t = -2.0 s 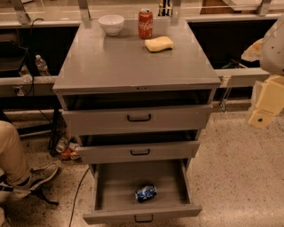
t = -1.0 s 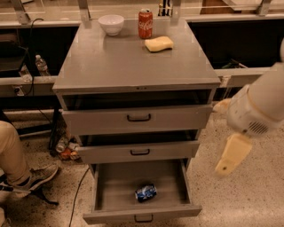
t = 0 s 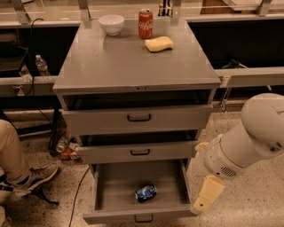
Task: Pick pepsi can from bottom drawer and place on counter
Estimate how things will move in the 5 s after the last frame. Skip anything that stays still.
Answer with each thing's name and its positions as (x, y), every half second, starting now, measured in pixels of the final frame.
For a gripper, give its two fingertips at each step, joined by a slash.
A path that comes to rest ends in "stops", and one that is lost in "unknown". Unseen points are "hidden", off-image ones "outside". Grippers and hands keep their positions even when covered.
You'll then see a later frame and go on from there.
robot gripper with yellow fingers: (196, 148)/(194, 211) (189, 157)/(186, 217) (178, 172)/(172, 223) (169, 185)/(158, 225) (162, 190)/(148, 225) (163, 187)/(148, 225) (163, 182)/(149, 219) (163, 178)/(148, 213) (162, 175)/(146, 208) (156, 172)/(143, 207) (154, 170)/(142, 204)

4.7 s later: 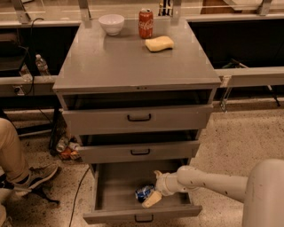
blue Pepsi can: (146, 193) (146, 193) (146, 193) (146, 193) (146, 193) (146, 193) (146, 193) (146, 193) (145, 192) (145, 189) (146, 186)
robot gripper with yellow fingers: (155, 172)/(142, 206) (153, 170)/(142, 204) (153, 168)/(144, 201) (153, 167)/(147, 199) (153, 168)/(148, 200) (151, 171)/(147, 203) (148, 173)/(145, 205) (146, 175)/(144, 203) (143, 179)/(142, 200) (145, 180)/(143, 197) (146, 179)/(144, 195)

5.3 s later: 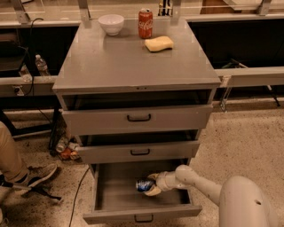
blue Pepsi can: (147, 185) (156, 178) (165, 175) (164, 180) (166, 180) (178, 174) (193, 161) (200, 154) (200, 151) (205, 141) (209, 131)
robot gripper with yellow fingers: (147, 177)/(145, 194) (158, 170)/(154, 187) (167, 165)/(163, 184) (166, 171)/(163, 191) (167, 171)/(164, 192) (181, 165)/(174, 184) (198, 153)/(189, 172) (206, 145)/(195, 165) (205, 143)/(194, 162) (210, 132)/(198, 153) (215, 120)/(203, 144)

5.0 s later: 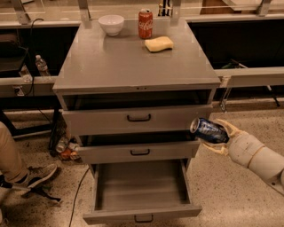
blue Pepsi can: (209, 131) (209, 124) (209, 113) (205, 97) (195, 82) (183, 70) (172, 67) (165, 65) (158, 63) (155, 63) (154, 62)
robot gripper with yellow fingers: (215, 120)/(203, 144) (213, 113)/(203, 138) (212, 102)/(204, 128) (206, 85)/(203, 112) (192, 69)/(196, 95) (178, 57)/(188, 82) (165, 55)/(180, 77) (157, 54)/(174, 73) (150, 54)/(169, 70) (147, 54)/(164, 69) (145, 53)/(162, 68)

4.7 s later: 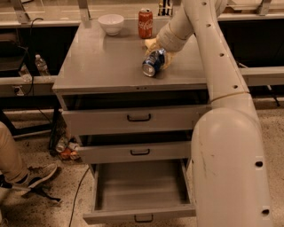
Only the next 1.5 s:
robot gripper with yellow fingers: (146, 54)/(163, 69) (145, 53)/(162, 68) (141, 48)/(164, 69) (135, 41)/(168, 70)

